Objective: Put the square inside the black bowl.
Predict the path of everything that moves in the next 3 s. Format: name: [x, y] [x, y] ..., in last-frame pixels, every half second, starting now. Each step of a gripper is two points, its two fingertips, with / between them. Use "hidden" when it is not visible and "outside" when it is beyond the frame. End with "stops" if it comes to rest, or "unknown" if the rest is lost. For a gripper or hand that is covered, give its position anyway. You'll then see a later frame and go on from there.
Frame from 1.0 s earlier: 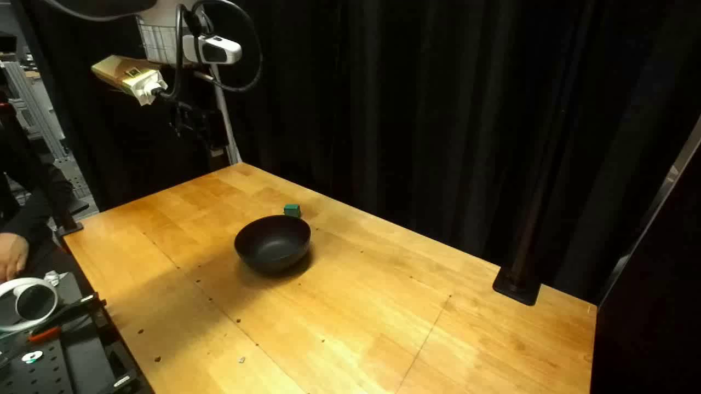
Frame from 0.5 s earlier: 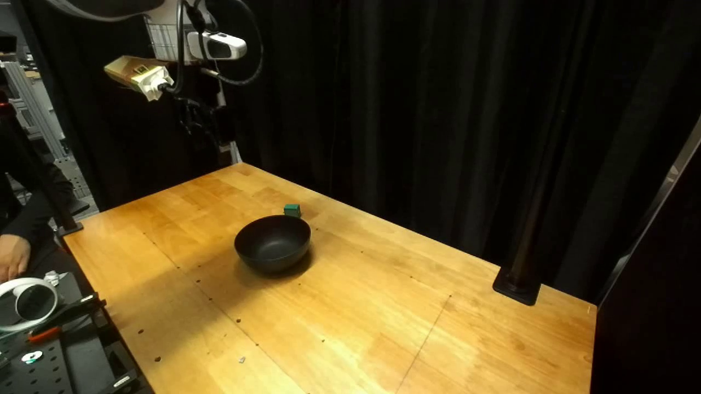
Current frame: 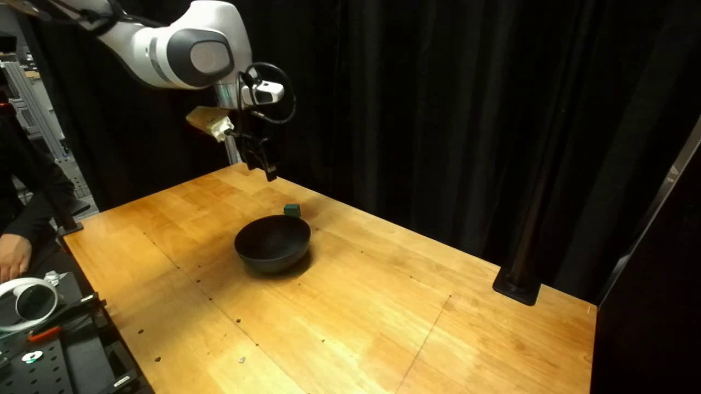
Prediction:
small green cube: [291, 211] [291, 211] [291, 211] [291, 211] [292, 198] [299, 200] [277, 236]
gripper: [273, 180]/[255, 170] [292, 202]/[276, 191] [298, 212]/[283, 200] [297, 217]/[290, 210] [294, 206]/[287, 200] [309, 192]/[303, 189] [305, 228]/[299, 220]

